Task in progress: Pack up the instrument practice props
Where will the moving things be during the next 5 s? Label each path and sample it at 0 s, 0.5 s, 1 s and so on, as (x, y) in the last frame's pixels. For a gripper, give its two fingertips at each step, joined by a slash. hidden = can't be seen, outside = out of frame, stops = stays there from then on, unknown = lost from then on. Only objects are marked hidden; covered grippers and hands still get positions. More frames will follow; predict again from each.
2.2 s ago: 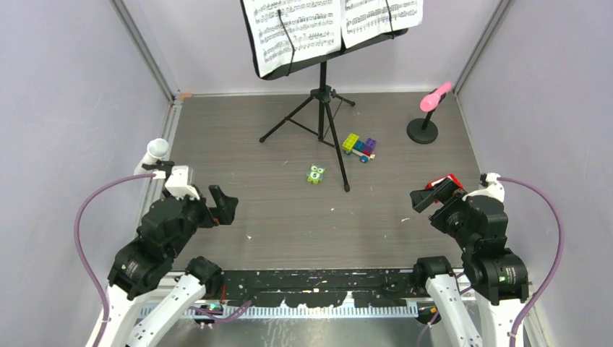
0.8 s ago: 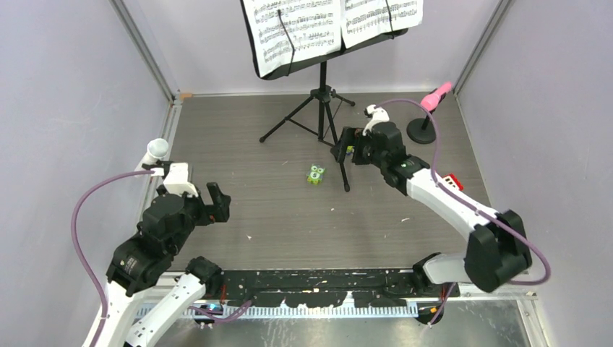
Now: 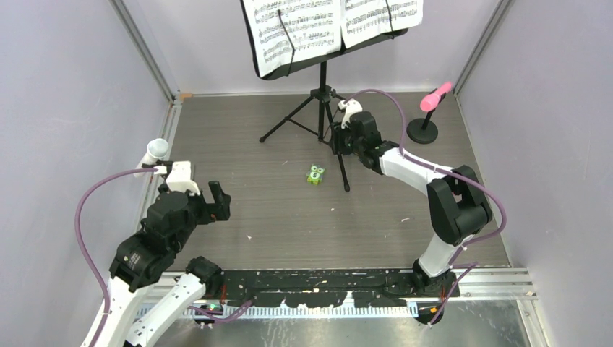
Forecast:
black tripod music stand: (324, 69) (322, 72) (316, 78) (330, 85) (340, 89) stops
sheet music page: (294, 32) (291, 34) (272, 39) (284, 46) (293, 49) stops
sheet music page: (380, 19) (380, 22) (374, 33) (395, 43) (410, 47) stops
robot's left gripper: (197, 197)/(229, 195) (197, 197)/(229, 195) (197, 197)/(229, 195) (197, 197)/(229, 195) (197, 197)/(229, 196) (195, 198)/(227, 197) (186, 170)/(220, 177) (222, 103)/(255, 122) (220, 55)/(255, 81) (213, 86)/(245, 105) (209, 98)/(241, 119)
robot's right gripper: (331, 144)/(341, 141) (330, 146)/(335, 145) (317, 163)/(321, 162) (325, 176)/(330, 177) (331, 185)/(337, 186) (331, 183)/(354, 182) (336, 195)/(357, 186) (346, 182)/(365, 169) (334, 148)/(355, 138) (299, 109)/(319, 107) (287, 75)/(306, 77)

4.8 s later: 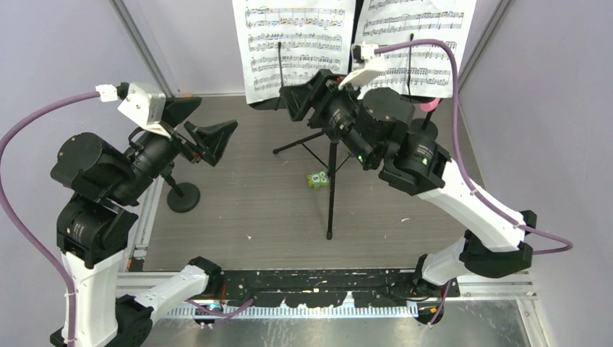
sheet music page: (294, 50) (294, 50) (293, 50) (293, 50) (292, 50) (292, 50) (292, 50) (281, 49) (232, 57) (208, 86) (209, 119)
robot's left gripper: (205, 97)/(239, 118) (218, 101)/(248, 122) (222, 83)/(250, 100) (227, 60)/(255, 74) (235, 49)/(258, 60) (244, 51)/(255, 56) (248, 50)/(250, 51) (237, 53)/(237, 53) (199, 78)/(200, 78) (158, 123)/(159, 123) (176, 150)/(177, 150)
robot's right gripper: (284, 88)/(304, 89) (286, 72)/(302, 74) (273, 79)/(281, 79) (274, 76)/(275, 76) (275, 77)/(276, 77) (278, 78)/(279, 78) (278, 79)/(279, 79) (280, 79)/(281, 79) (282, 78)/(284, 78) (284, 77)/(286, 77) (280, 87)/(294, 84)

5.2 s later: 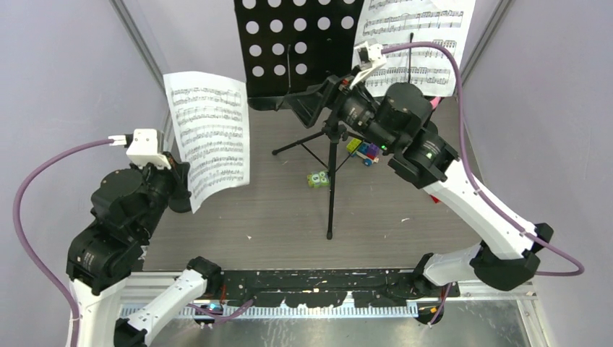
sheet music page: (210, 135) (225, 153) (247, 169) (263, 181) (262, 184) (261, 186) stops
robot's left gripper: (188, 161)/(189, 161) (203, 177)/(203, 177) (239, 175)/(240, 175) (248, 194)/(249, 193) (243, 198)/(246, 197) (224, 186)/(236, 181) (196, 161)/(213, 160) (225, 94)/(246, 103) (312, 88)/(335, 106) (334, 39)/(368, 72) (345, 22)/(378, 54)
robot's right gripper: (285, 98)/(307, 89) (317, 128)/(336, 112) (340, 155)/(358, 142) (348, 165)/(367, 154) (353, 170)/(371, 160) (366, 173)/(388, 164) (402, 164)/(428, 159) (409, 156)/(438, 153) (406, 157)/(435, 154) (397, 147)/(425, 142) (408, 152)/(435, 147)

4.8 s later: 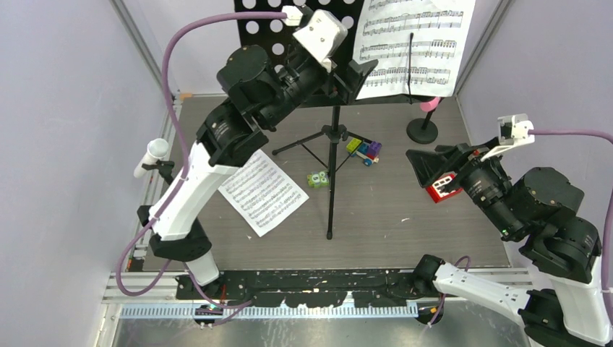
sheet music page: (412, 48) (412, 48) (412, 48) (414, 49) (414, 49) (413, 49) (411, 48) (409, 48) (408, 48) (402, 47) (368, 45)
robot's left gripper: (341, 24)/(376, 58) (353, 22)/(383, 52) (367, 28)/(387, 50) (375, 37)/(382, 44) (376, 38)/(377, 39) (375, 38)/(375, 38) (372, 37)/(373, 37) (371, 37)/(372, 38) (371, 38)/(372, 38) (368, 42)/(369, 43) (336, 32)/(337, 33)
robot's right gripper: (406, 149)/(434, 145) (404, 158)/(430, 153) (404, 159)/(430, 155) (405, 160)/(432, 155) (405, 123)/(435, 119) (384, 75)/(420, 72) (400, 66)/(431, 66) (404, 64)/(421, 65) (398, 64)/(402, 64) stops

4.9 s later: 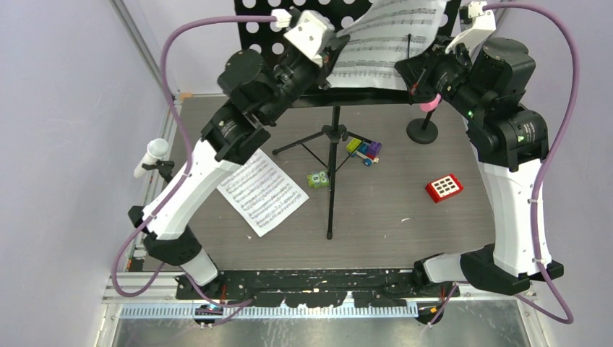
sheet music page: (388, 44) (310, 50) (258, 99) (248, 144) (255, 165) (260, 181) (255, 173) (257, 176) (259, 182) stops
robot's left gripper: (348, 33)/(349, 34) (301, 49)/(302, 50) (229, 73)/(230, 74) (214, 122)/(215, 122) (228, 180)/(228, 180) (243, 191)/(244, 191) (245, 174)/(245, 173) (252, 181)/(252, 181) (242, 189)/(250, 184) (226, 176)/(242, 169) (226, 174)/(251, 170)
robot's right gripper: (399, 65)/(400, 65) (399, 64)/(400, 64) (395, 61)/(407, 60) (412, 81)/(440, 78) (418, 107)/(446, 102) (410, 130)/(437, 125) (401, 152)/(426, 148) (398, 158)/(423, 155) (396, 164)/(421, 161) (396, 181)/(421, 181) (395, 194)/(418, 203)

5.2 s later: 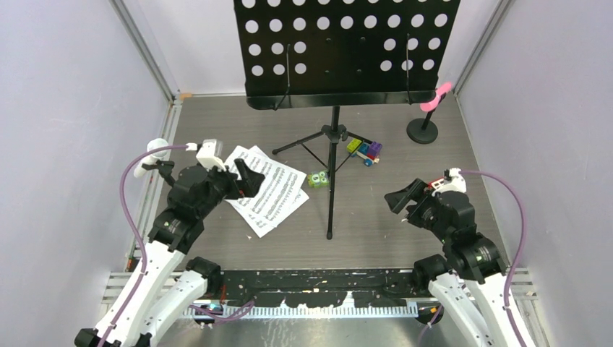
black tripod music stand: (341, 90) (341, 90) (341, 90) (341, 90) (341, 90) (341, 90) (340, 91) (340, 92) (340, 93) (343, 97) (336, 102)
robot's left gripper: (237, 175)/(262, 174) (273, 144)/(294, 156) (314, 109)/(328, 129) (330, 107)/(341, 126) (340, 104)/(346, 118) (347, 113)/(349, 118) (347, 115)/(349, 120) (347, 116)/(349, 121) (347, 117)/(349, 122) (350, 124)/(351, 129) (344, 131)/(345, 136)
robot's right gripper: (387, 196)/(407, 207) (370, 188)/(385, 201) (372, 191)/(386, 203) (373, 196)/(387, 208) (373, 197)/(388, 209) (361, 176)/(374, 191) (350, 149)/(355, 162) (347, 135)/(351, 145) (343, 138)/(345, 142) (346, 146)/(348, 148) (339, 154)/(344, 151)

